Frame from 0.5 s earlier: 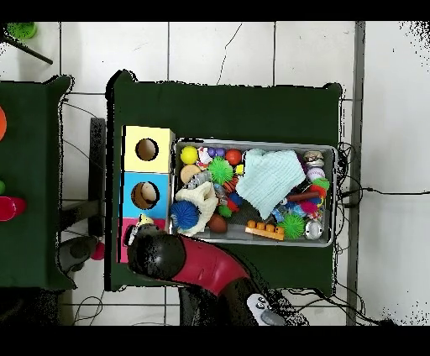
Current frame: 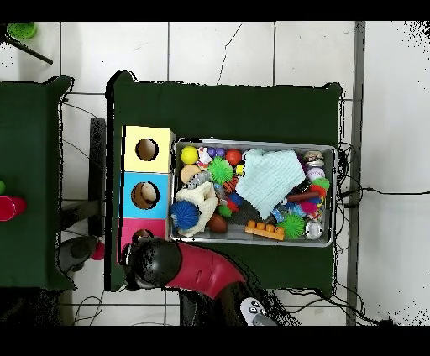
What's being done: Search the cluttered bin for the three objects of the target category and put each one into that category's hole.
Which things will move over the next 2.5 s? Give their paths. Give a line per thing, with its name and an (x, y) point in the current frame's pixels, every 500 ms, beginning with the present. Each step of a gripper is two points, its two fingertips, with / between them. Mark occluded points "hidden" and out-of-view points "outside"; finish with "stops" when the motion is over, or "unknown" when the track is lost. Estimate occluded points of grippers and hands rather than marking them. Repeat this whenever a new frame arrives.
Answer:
gripper: (143, 256)/(143, 256) (144, 271)/(147, 271) (143, 254)/(157, 255) (146, 243)/(160, 245) (152, 242)/(167, 243) (170, 234)/(185, 235)

